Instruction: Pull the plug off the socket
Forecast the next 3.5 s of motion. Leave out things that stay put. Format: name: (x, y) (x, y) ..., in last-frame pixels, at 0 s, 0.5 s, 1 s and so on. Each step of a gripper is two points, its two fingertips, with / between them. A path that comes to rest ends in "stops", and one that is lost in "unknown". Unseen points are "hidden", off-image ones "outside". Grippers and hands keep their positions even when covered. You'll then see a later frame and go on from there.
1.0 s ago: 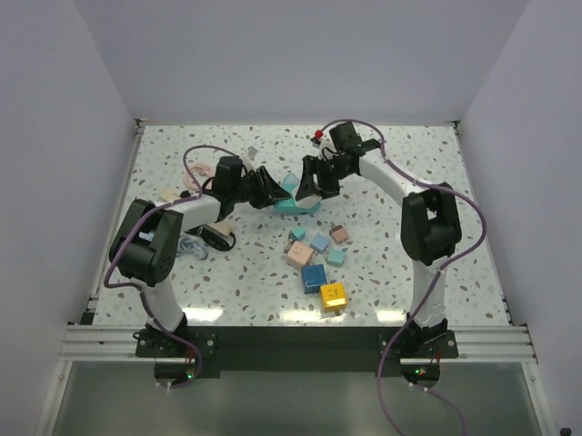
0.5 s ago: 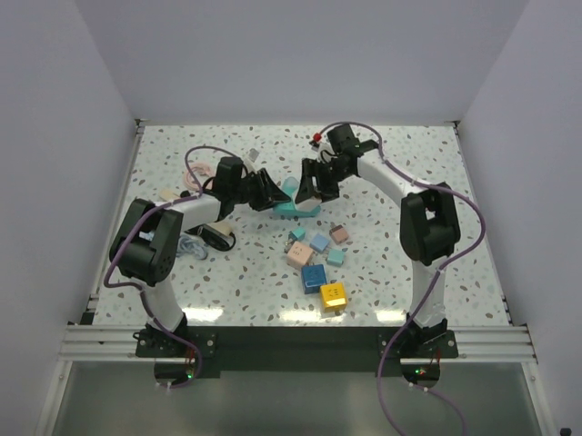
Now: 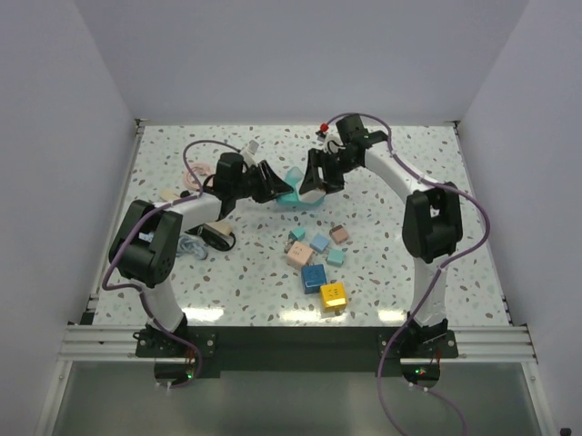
teal triangular power socket: (298, 192) (292, 199) (286, 199) (265, 188) (228, 181) (222, 178) stops
white cube plug: (312, 192) (319, 187) (339, 178) (334, 203) (326, 218) (325, 222) (325, 224) (326, 227)
robot's left gripper: (284, 194)/(291, 190) (284, 195)/(291, 192) (273, 206)/(280, 202) (256, 195)/(263, 191) (216, 187)/(222, 181) (200, 194)/(217, 176) (197, 181)/(215, 167) (201, 172)/(220, 168)
robot's right gripper: (303, 191)/(316, 194) (301, 193)/(317, 193) (324, 166)/(338, 171) (326, 206)/(342, 208) (315, 219)/(331, 219) (314, 226)/(332, 227) (312, 217)/(339, 216) (339, 201)/(369, 199)

